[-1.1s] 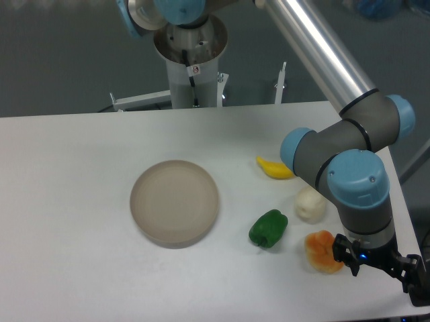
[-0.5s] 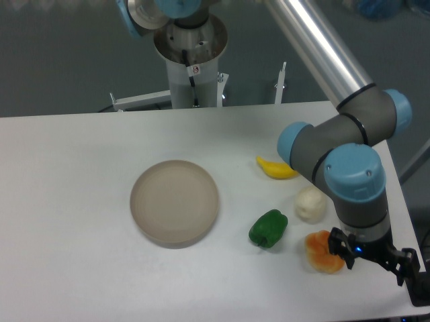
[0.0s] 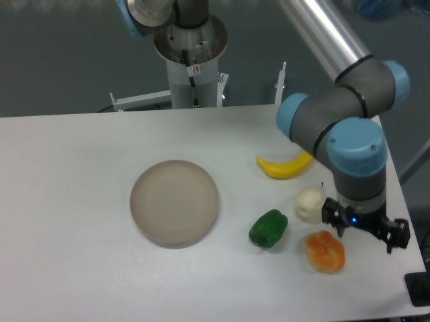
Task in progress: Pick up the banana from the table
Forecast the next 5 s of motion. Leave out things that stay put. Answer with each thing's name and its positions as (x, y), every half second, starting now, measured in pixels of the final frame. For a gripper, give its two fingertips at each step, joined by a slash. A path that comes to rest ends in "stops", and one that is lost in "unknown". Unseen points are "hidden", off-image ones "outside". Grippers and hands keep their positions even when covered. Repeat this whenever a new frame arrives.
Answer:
yellow banana: (294, 163) (294, 163) (294, 163) (294, 163) (294, 163) (294, 163) (294, 163) (294, 163) (292, 163) (297, 168) (311, 177)
gripper: (389, 250)/(343, 234) (380, 215)/(336, 201) (371, 179)/(333, 162) (347, 166)/(314, 148) (328, 165)/(299, 147) (322, 166)/(295, 146) (321, 169)/(294, 150) (315, 167)/(289, 147) (311, 165)/(290, 150) (310, 160)/(301, 153) (333, 160)/(323, 154)

